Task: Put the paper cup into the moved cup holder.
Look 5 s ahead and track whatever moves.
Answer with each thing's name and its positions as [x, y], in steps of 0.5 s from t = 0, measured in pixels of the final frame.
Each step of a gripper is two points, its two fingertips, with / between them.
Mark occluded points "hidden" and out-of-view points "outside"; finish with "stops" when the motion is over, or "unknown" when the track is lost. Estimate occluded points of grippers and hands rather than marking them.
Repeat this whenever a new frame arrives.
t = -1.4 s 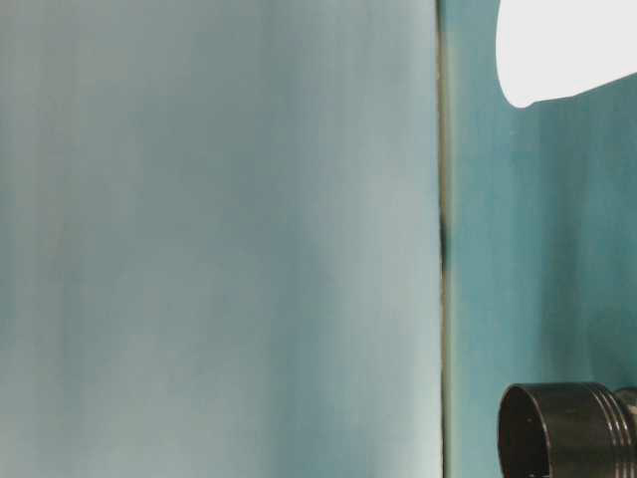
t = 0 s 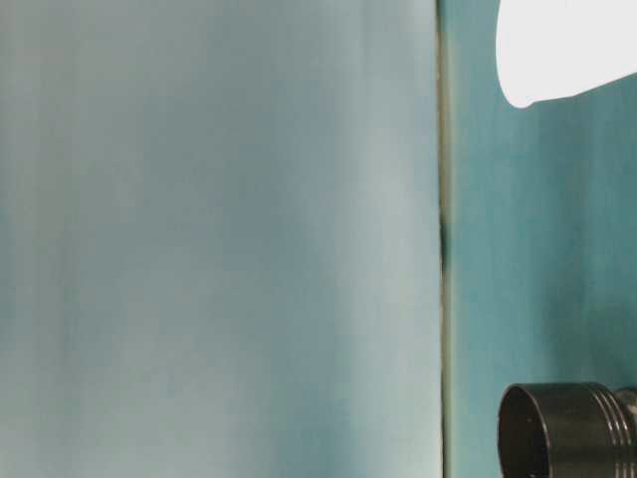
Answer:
black cup holder with handle: [571, 438] [571, 438] [571, 438] [571, 438] [570, 437] [559, 408] [541, 304] [544, 229] [571, 212] [581, 215] [580, 215]
left gripper: outside outside outside outside outside outside outside [525, 301]/[544, 308] [565, 284]/[586, 290] [577, 287]/[610, 292] [546, 299]/[607, 306]

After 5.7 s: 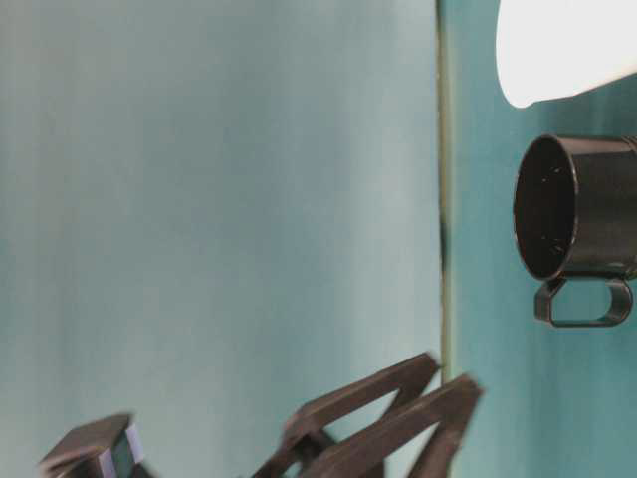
white paper cup: [562, 44] [562, 44] [562, 44] [562, 44] [562, 47] [539, 93] [511, 150] [484, 207] [512, 209] [537, 201] [530, 199]
left gripper: [433, 361]/[476, 385] [409, 404]/[445, 437] [400, 422]/[434, 458] [405, 427]/[439, 462] [406, 428]/[440, 463] stops
right gripper: outside [386, 14]/[388, 2] [490, 30]/[483, 25] [544, 38]/[532, 34] [548, 33]/[540, 33] [517, 77]/[511, 77] [480, 136]/[474, 134] [443, 195]/[438, 191] [480, 200]/[474, 198] [505, 199]/[499, 192] [476, 208]/[470, 190]

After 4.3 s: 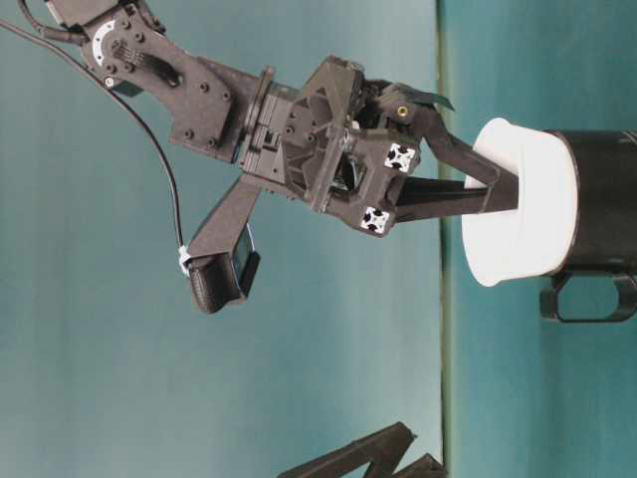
white paper cup: [539, 201] [533, 200] [526, 198] [520, 197] stops
right gripper: [517, 195]/[510, 193] [487, 205]/[481, 191] [457, 214]/[453, 189] [427, 224]/[424, 187] [385, 161]/[385, 134] [343, 98]/[346, 80] [301, 35]/[308, 27] [298, 18]/[306, 10] [299, 8]/[307, 2] [301, 4]/[308, 0] [303, 3]/[309, 0]

